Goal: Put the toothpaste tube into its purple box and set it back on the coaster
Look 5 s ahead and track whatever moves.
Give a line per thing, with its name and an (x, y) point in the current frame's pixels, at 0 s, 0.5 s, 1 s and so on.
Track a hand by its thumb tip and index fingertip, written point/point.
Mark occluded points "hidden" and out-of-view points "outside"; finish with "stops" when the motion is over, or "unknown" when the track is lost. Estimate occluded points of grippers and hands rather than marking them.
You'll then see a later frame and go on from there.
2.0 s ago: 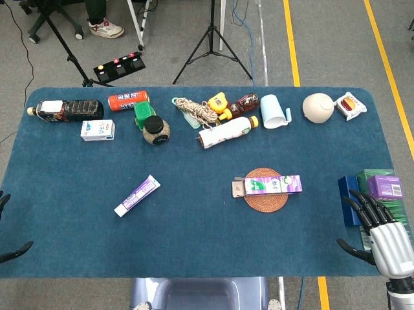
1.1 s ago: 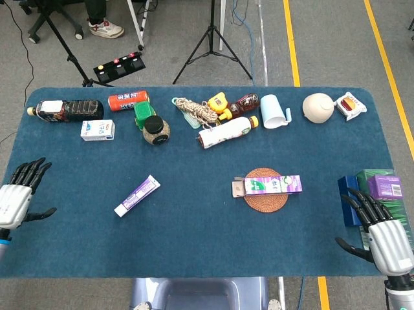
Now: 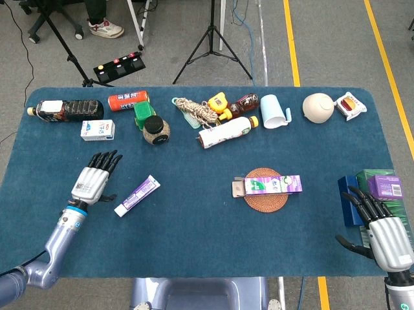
purple and white toothpaste tube: (138, 196) (141, 199) (145, 202) (147, 203) (147, 203) (147, 203) (145, 201) (134, 193) (102, 173) (71, 163) (62, 164)
left robot hand: (116, 196)/(122, 156) (131, 207)/(142, 168) (141, 219)/(161, 181) (143, 216)/(167, 182) (143, 207)/(166, 178) (145, 204)/(163, 184) (144, 203)/(158, 189) (133, 198)/(145, 182) (102, 182)/(110, 161) (72, 174)/(77, 154) (65, 174)/(67, 155)
right robot hand: (336, 236)/(342, 192) (337, 235)/(343, 192) (338, 235)/(344, 192) (338, 235)/(344, 191) (337, 234)/(345, 190) (338, 233)/(346, 189) (338, 232)/(346, 189) (334, 234)/(339, 191) (314, 231)/(308, 190) (277, 223)/(261, 181) (266, 203)/(252, 165)

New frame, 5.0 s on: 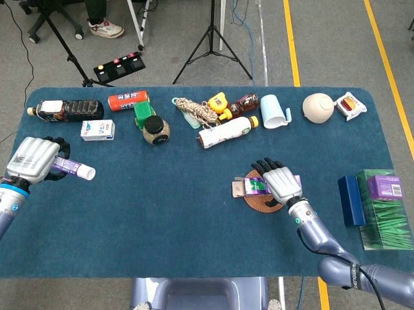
purple and white toothpaste tube: (62, 164) (59, 166) (61, 166) (76, 170) (112, 177) (132, 178) (137, 177) (144, 179) (146, 176) (148, 175) (155, 178)
purple toothpaste box: (270, 185) (270, 185) (266, 185) (249, 189) (223, 188) (214, 184) (210, 187) (210, 186) (208, 187) (208, 189) (214, 186)
left robot hand: (65, 174)/(67, 155) (63, 176)/(66, 157) (64, 177)/(67, 158) (79, 179)/(83, 161) (113, 185)/(120, 166) (132, 186)/(139, 168) (135, 185)/(143, 167) (140, 187)/(149, 169) (144, 185)/(152, 167) (146, 183)/(154, 166) (153, 187)/(161, 168)
right robot hand: (266, 203)/(252, 165) (269, 198)/(259, 165) (264, 196)/(258, 172) (247, 199)/(240, 175) (222, 199)/(213, 174) (213, 196)/(204, 169) (208, 198)/(199, 171) (208, 198)/(199, 170) (206, 199)/(199, 172) (206, 201)/(199, 174) (210, 197)/(205, 171)

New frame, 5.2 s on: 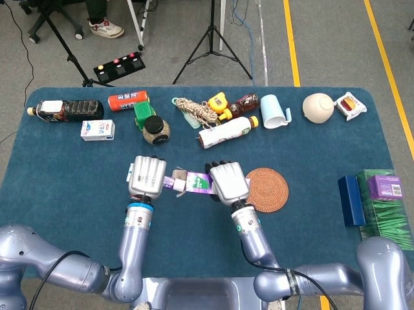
purple and white toothpaste tube: (157, 180) (160, 177) (164, 176) (170, 178) (176, 179) (181, 175) (190, 168) (202, 162) hidden hidden hidden
purple toothpaste box: (215, 185) (215, 185) (213, 186) (211, 186) (210, 186) (214, 182) (223, 175) (233, 167) (239, 162) (244, 158) (257, 170)
left robot hand: (155, 188)/(164, 169) (159, 185)/(167, 166) (163, 185)/(172, 165) (169, 186)/(177, 165) (175, 188)/(182, 162) (175, 186)/(182, 145) (157, 176)/(165, 133) (116, 169)/(117, 117) (88, 169)/(84, 116) (65, 172)/(61, 120) (46, 180)/(40, 129)
right robot hand: (212, 196)/(206, 170) (211, 196)/(206, 170) (209, 197)/(204, 171) (208, 198)/(203, 172) (207, 198)/(202, 171) (210, 194)/(206, 167) (221, 186)/(218, 160) (228, 178)/(228, 153) (233, 174)/(235, 147) (237, 170)/(243, 142) (254, 180)/(252, 155)

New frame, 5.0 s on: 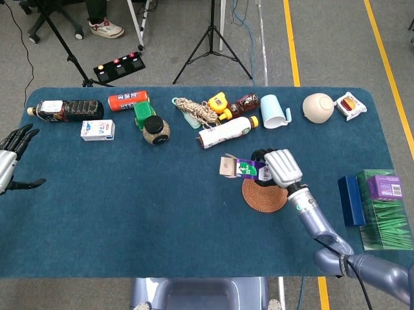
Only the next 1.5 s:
purple toothpaste box: (258, 170) (272, 175) (276, 180) (276, 180)
left robot hand: (45, 180)/(39, 130) (46, 183)/(40, 133) (45, 190)/(37, 141) (34, 205)/(22, 156)
right robot hand: (255, 181)/(253, 156) (269, 186)/(263, 158) (277, 196)/(266, 155) (297, 198)/(285, 152)

